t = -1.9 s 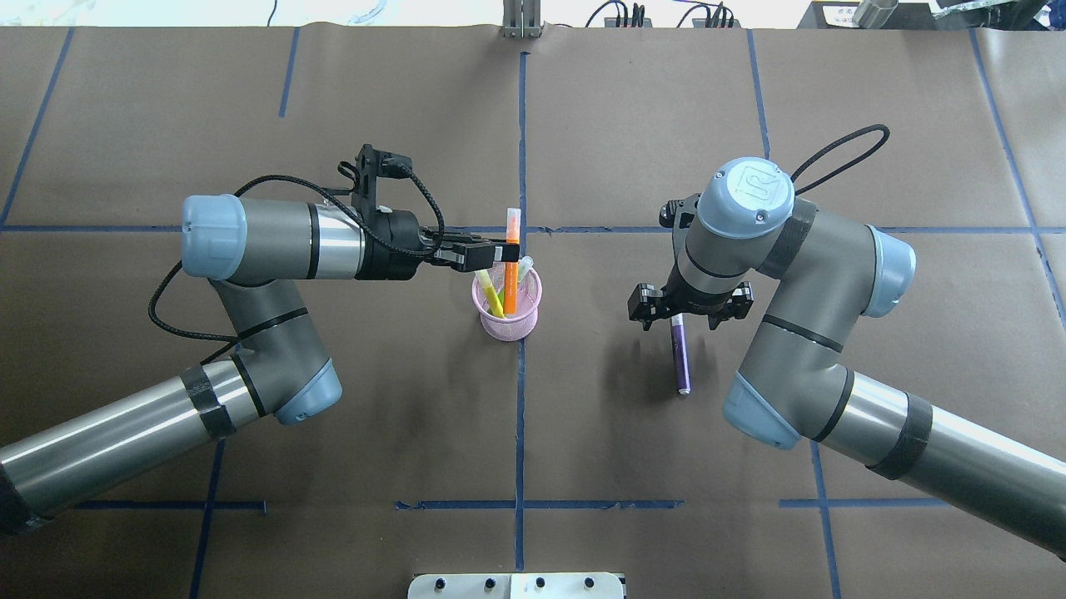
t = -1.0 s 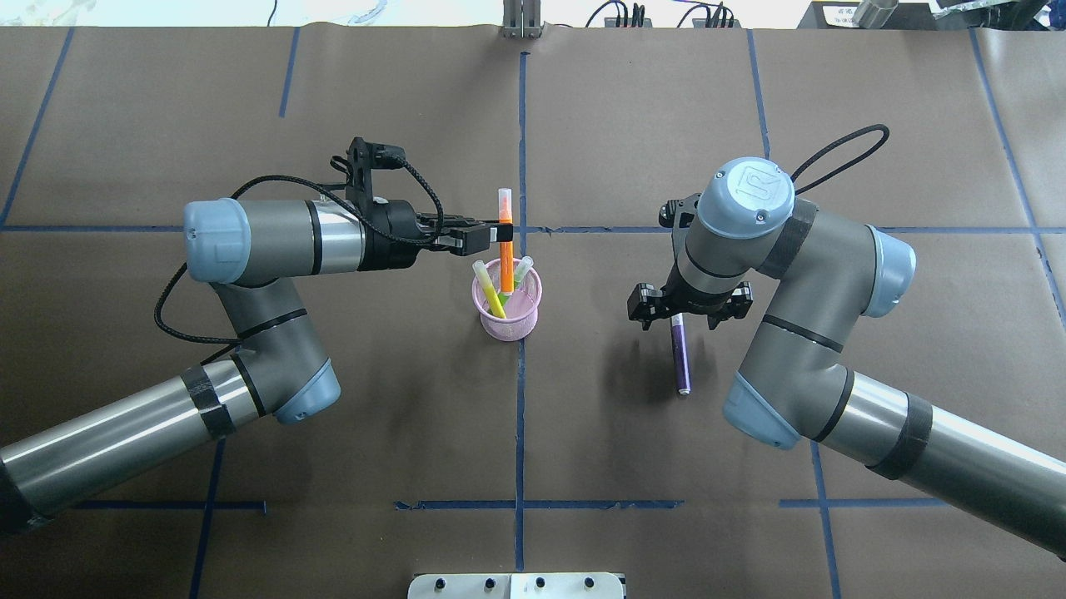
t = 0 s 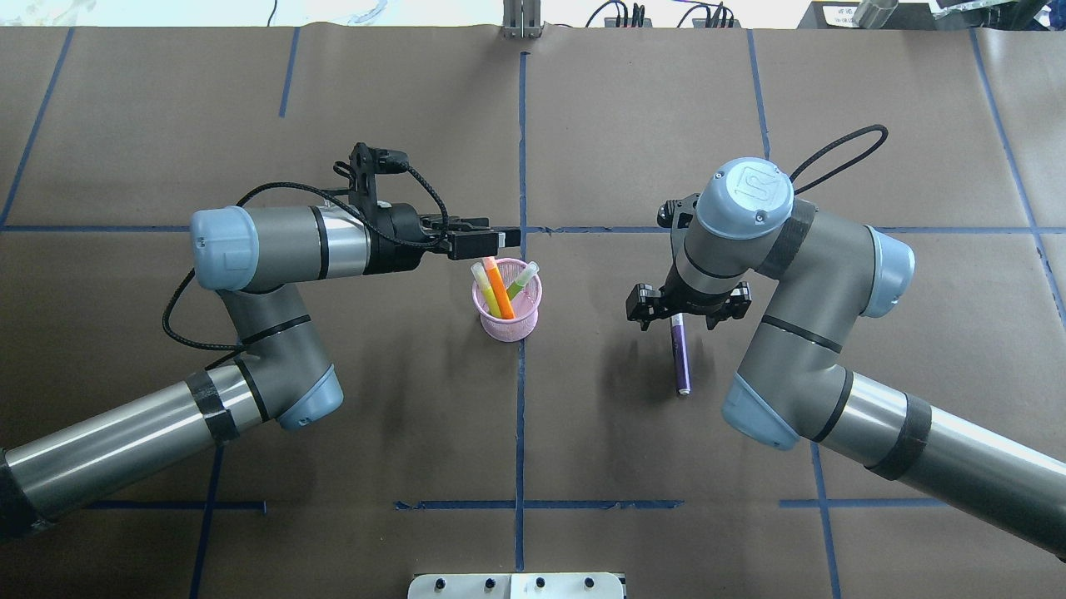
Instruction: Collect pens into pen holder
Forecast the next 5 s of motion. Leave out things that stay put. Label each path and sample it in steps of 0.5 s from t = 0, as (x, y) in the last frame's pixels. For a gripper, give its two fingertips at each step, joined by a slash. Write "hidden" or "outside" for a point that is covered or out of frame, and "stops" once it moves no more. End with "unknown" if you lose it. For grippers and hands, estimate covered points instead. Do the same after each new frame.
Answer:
purple highlighter pen: (681, 353) (681, 353) (681, 353) (681, 353) (681, 353) (681, 353) (681, 353) (681, 353) (675, 354) (672, 348) (668, 332)
robot's left gripper: (492, 224)/(519, 233) (481, 194)/(520, 204) (462, 160)/(519, 162) (345, 143)/(411, 134) (152, 83)/(221, 90) (36, 37)/(108, 48) (19, 29)/(91, 39) outside/(71, 27) outside/(69, 26) outside/(47, 16) outside
robot's right gripper: (645, 324)/(706, 323) (640, 323)/(700, 321) (640, 323)/(700, 321) (642, 323)/(703, 322) (646, 324)/(706, 323) (650, 330)/(710, 328) (654, 334)/(699, 333) (660, 337)/(687, 336) (661, 336)/(681, 336) (666, 336)/(677, 336) (659, 312)/(671, 313)

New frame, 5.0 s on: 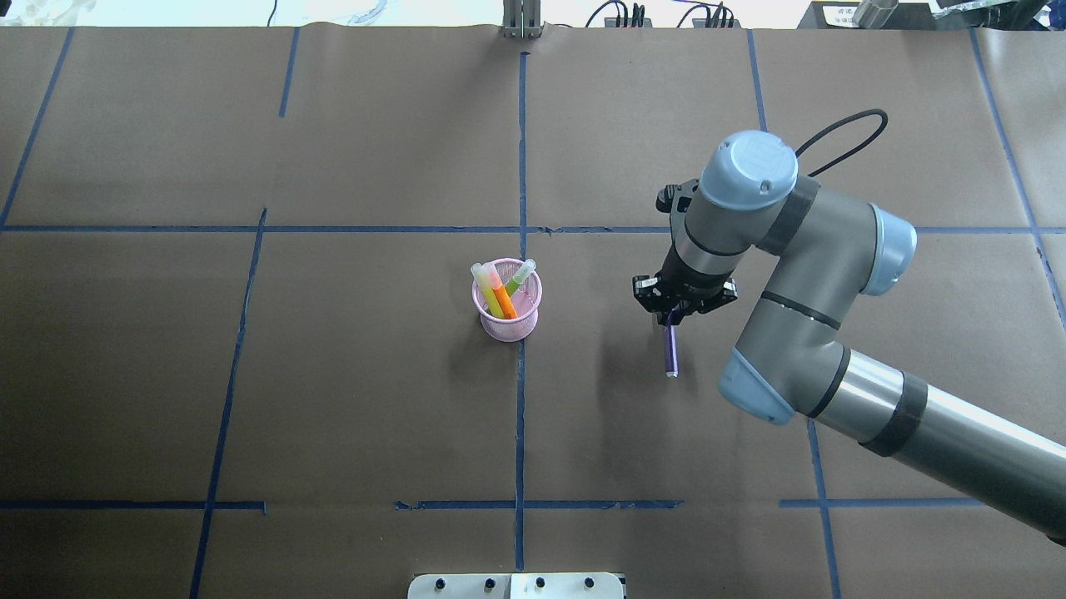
purple highlighter pen: (670, 334) (655, 307) (605, 281) (550, 267) (517, 242) (498, 240) (503, 268) (503, 269) (505, 276) (507, 286) (508, 291)
robot's right gripper: (661, 316)/(672, 316) (641, 288)/(653, 289) (600, 265)/(612, 266) (544, 253)/(557, 255) (510, 218)/(523, 218) (484, 235)/(497, 232) (493, 244)/(506, 239) (493, 244)/(506, 239) (493, 247)/(505, 242) (482, 240)/(510, 231) (514, 202)/(579, 180)

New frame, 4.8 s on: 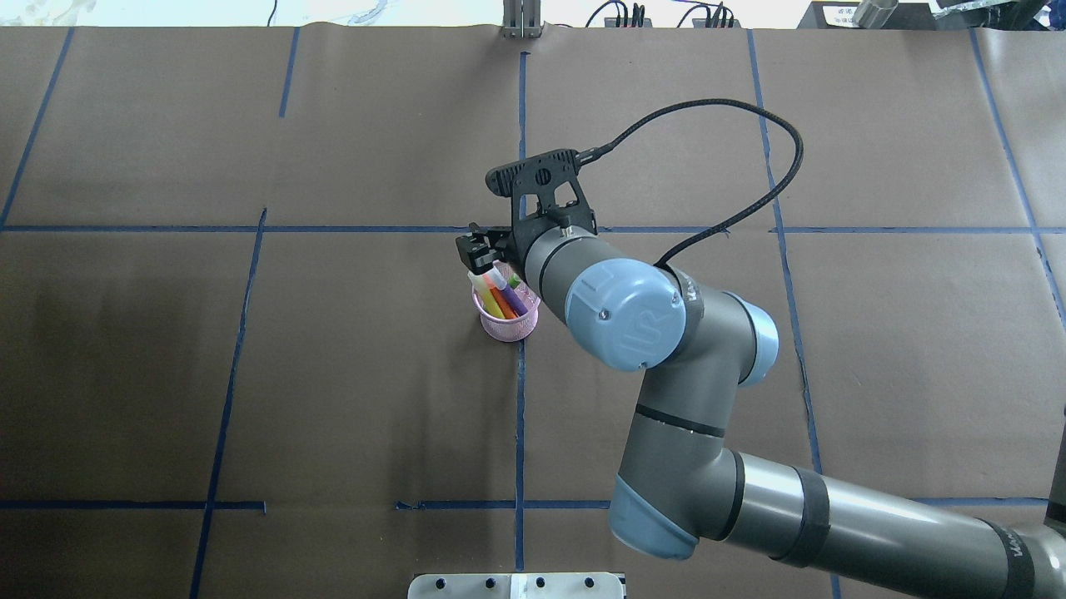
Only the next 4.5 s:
robot's right gripper: (480, 227)/(538, 208) (592, 176)/(655, 155) (769, 183)/(828, 162) (984, 191)/(1037, 169) outside outside outside outside outside outside

